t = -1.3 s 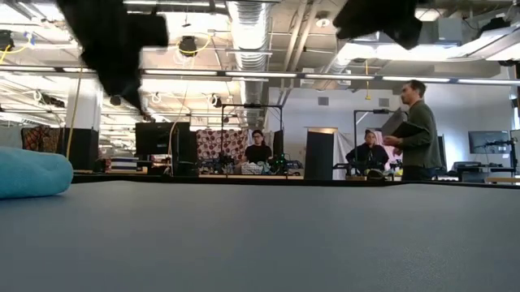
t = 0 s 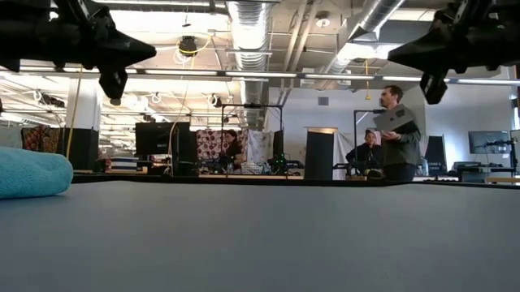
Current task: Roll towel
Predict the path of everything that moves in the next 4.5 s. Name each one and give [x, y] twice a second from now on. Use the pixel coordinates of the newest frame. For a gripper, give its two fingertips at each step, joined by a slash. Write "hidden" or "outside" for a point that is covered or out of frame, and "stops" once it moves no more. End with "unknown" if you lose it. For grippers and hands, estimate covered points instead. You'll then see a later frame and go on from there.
left gripper: [156, 54]/[155, 49] [153, 56]/[152, 52] [149, 58]/[148, 54] [144, 71]/[144, 67] [139, 107]/[139, 105] [139, 113]/[139, 109] stops
right gripper: [388, 58]/[388, 54] [389, 66]/[390, 61] [391, 73]/[392, 69] [393, 81]/[393, 77] [394, 94]/[395, 89] [395, 106]/[396, 101] stops

